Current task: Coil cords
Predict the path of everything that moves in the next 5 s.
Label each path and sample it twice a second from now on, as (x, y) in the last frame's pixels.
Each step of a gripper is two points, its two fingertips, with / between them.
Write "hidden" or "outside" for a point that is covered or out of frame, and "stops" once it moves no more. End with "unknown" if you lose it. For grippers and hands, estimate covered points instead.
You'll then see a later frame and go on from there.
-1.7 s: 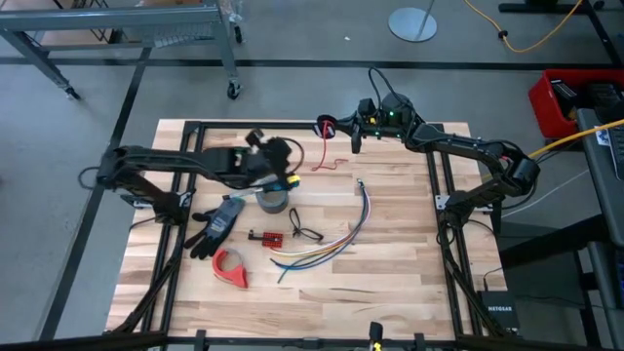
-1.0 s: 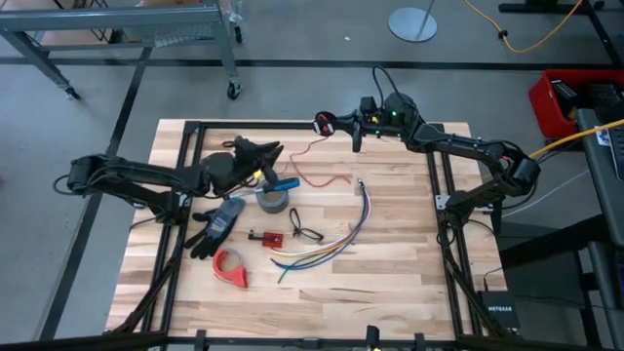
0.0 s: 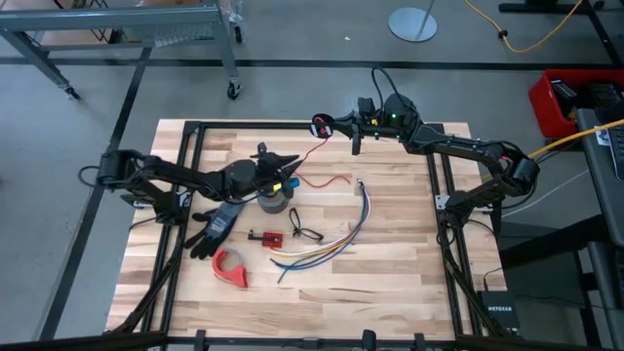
black wire spool: (322, 126) (321, 126) (322, 126) (322, 124) (323, 121) (323, 121) (322, 123) (322, 126) (322, 131) (326, 138) (328, 141)
robot's left gripper: (300, 158)/(303, 162) (304, 151)/(309, 158) (307, 153)/(310, 159) (306, 154)/(309, 158) (308, 157)/(310, 162) (308, 158)/(310, 162) (309, 159)/(309, 160) (304, 151)/(304, 151) (298, 140)/(298, 140) (295, 135)/(295, 135) (294, 128)/(294, 128)
robot's right gripper: (329, 122)/(329, 122) (328, 123)/(328, 123) (328, 122)/(328, 122) (328, 120)/(328, 120) (329, 117)/(329, 116) (329, 116)/(329, 116) (329, 116)/(329, 116) (329, 118)/(329, 118) (328, 126)/(328, 126) (332, 134)/(332, 134) (335, 138)/(335, 138)

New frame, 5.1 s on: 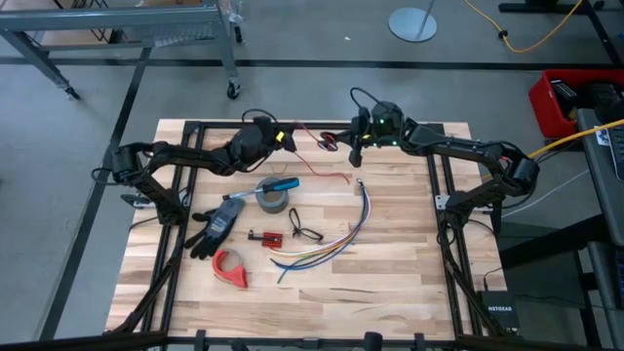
black wire spool: (329, 141) (333, 135) (331, 132) (329, 127) (327, 123) (329, 126) stops
robot's left gripper: (296, 126)/(296, 126) (311, 125)/(311, 125) (329, 134)/(329, 134) (337, 149)/(337, 149) (321, 147)/(321, 147) (315, 143)/(315, 143) stops
robot's right gripper: (335, 138)/(335, 138) (340, 132)/(340, 132) (336, 130)/(336, 130) (334, 119)/(334, 119) (335, 120)/(335, 120) (337, 125)/(337, 125) stops

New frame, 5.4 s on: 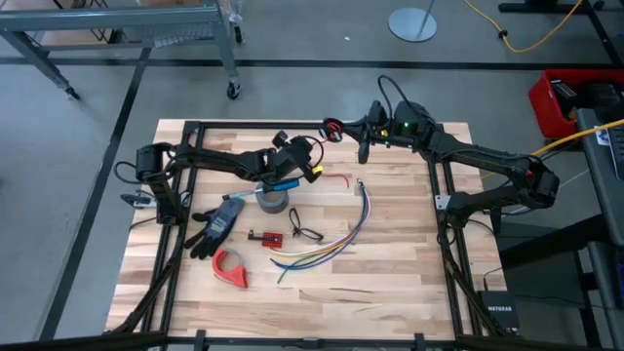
black wire spool: (331, 130) (333, 137) (333, 142) (331, 145) (329, 151) (328, 149) (331, 148) (332, 148) (331, 148) (329, 147) (325, 146)
robot's left gripper: (311, 147)/(311, 147) (305, 142)/(305, 142) (302, 137)/(302, 137) (297, 129)/(297, 129) (298, 129)/(298, 129) (309, 140)/(309, 140) (309, 136)/(309, 136) (315, 132)/(315, 132) (320, 144)/(320, 144) (324, 148)/(324, 148) (327, 144)/(327, 144)
robot's right gripper: (340, 126)/(340, 126) (341, 134)/(341, 134) (341, 140)/(341, 140) (338, 144)/(338, 144) (337, 148)/(337, 148) (335, 146)/(335, 146) (339, 145)/(339, 145) (340, 145)/(340, 145) (340, 144)/(340, 144) (339, 145)/(339, 144) (332, 145)/(332, 145)

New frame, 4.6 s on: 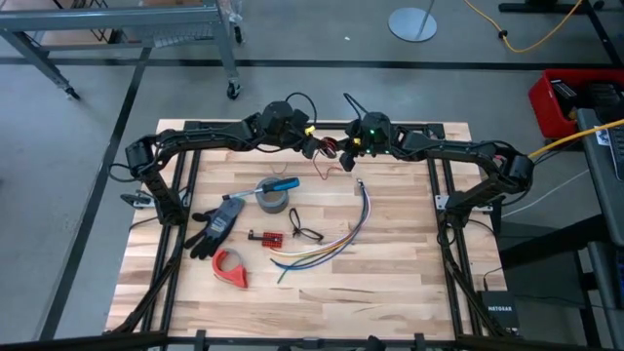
black wire spool: (329, 147) (325, 146) (324, 138) (322, 129) (321, 128) (324, 129) (325, 129) stops
red wire: (324, 162) (324, 162) (327, 158) (329, 153) (328, 156) (327, 153) (327, 152) (329, 152) (339, 152) (344, 161) (342, 162)
robot's left gripper: (326, 146)/(326, 146) (327, 144)/(327, 144) (331, 143)/(331, 143) (335, 150)/(335, 150) (332, 151)/(332, 151) (318, 143)/(318, 143) (315, 145)/(317, 147) (314, 146)/(316, 150) (313, 149)/(316, 153) (320, 160)/(322, 164) (326, 167)/(329, 171)
robot's right gripper: (337, 144)/(337, 144) (332, 144)/(332, 144) (331, 135)/(331, 135) (328, 125)/(328, 125) (328, 124)/(328, 124) (331, 126)/(331, 126) (334, 127)/(334, 127) (335, 125)/(335, 125) stops

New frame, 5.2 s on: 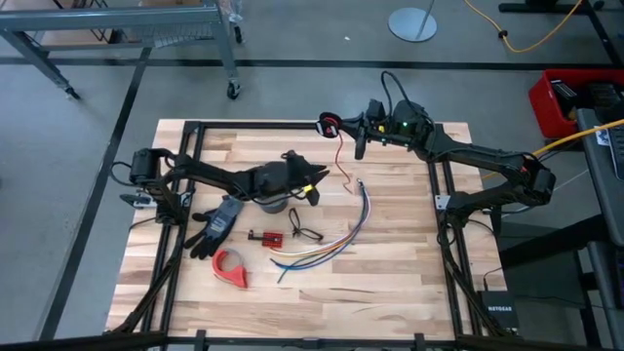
black wire spool: (329, 125) (328, 125) (327, 127) (327, 131) (327, 132) (327, 132) (327, 131) (327, 133) (327, 135) (330, 139) (337, 146)
robot's left gripper: (327, 168)/(329, 171) (334, 170)/(335, 174) (340, 171)/(341, 175) (340, 171)/(341, 175) (341, 176)/(342, 180) (341, 173)/(342, 177) (344, 170)/(345, 175) (344, 173)/(344, 175) (342, 173)/(342, 173) (336, 169)/(336, 169) (333, 166)/(333, 166)
robot's right gripper: (336, 122)/(336, 122) (336, 121)/(336, 121) (334, 123)/(335, 123) (334, 125)/(334, 125) (334, 127)/(334, 127) (334, 127)/(334, 127) (334, 126)/(334, 126) (334, 125)/(334, 125) (334, 126)/(334, 126) (337, 135)/(337, 134) (346, 144)/(346, 144)

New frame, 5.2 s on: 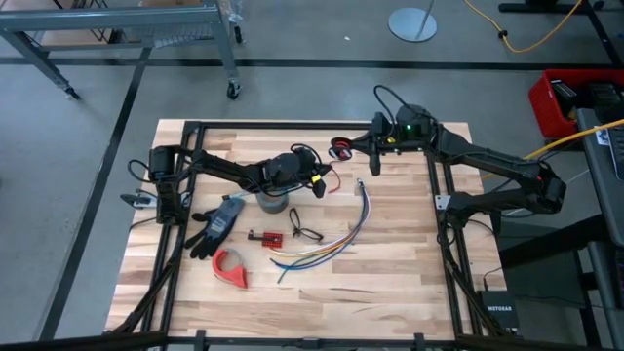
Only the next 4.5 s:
black wire spool: (340, 148) (348, 157) (353, 161) (351, 165) (346, 160) (333, 153) (327, 142) (331, 136) (335, 131) (338, 126)
red wire: (335, 171) (336, 171) (336, 169) (336, 167) (336, 169) (341, 170) (339, 164) (336, 156) (342, 154) (350, 155)
robot's left gripper: (332, 167)/(332, 167) (330, 165)/(330, 165) (331, 159)/(331, 159) (329, 151)/(329, 151) (334, 163)/(334, 163) (341, 161)/(341, 161) (343, 163)/(343, 163) (338, 153)/(338, 153) (338, 150)/(340, 152) (340, 155)/(344, 162)
robot's right gripper: (348, 144)/(348, 144) (355, 152)/(355, 152) (360, 157)/(360, 157) (358, 162)/(358, 162) (354, 157)/(354, 157) (340, 151)/(340, 151) (332, 140)/(332, 139) (340, 130)/(340, 130) (341, 130)/(341, 130) (345, 125)/(345, 125)

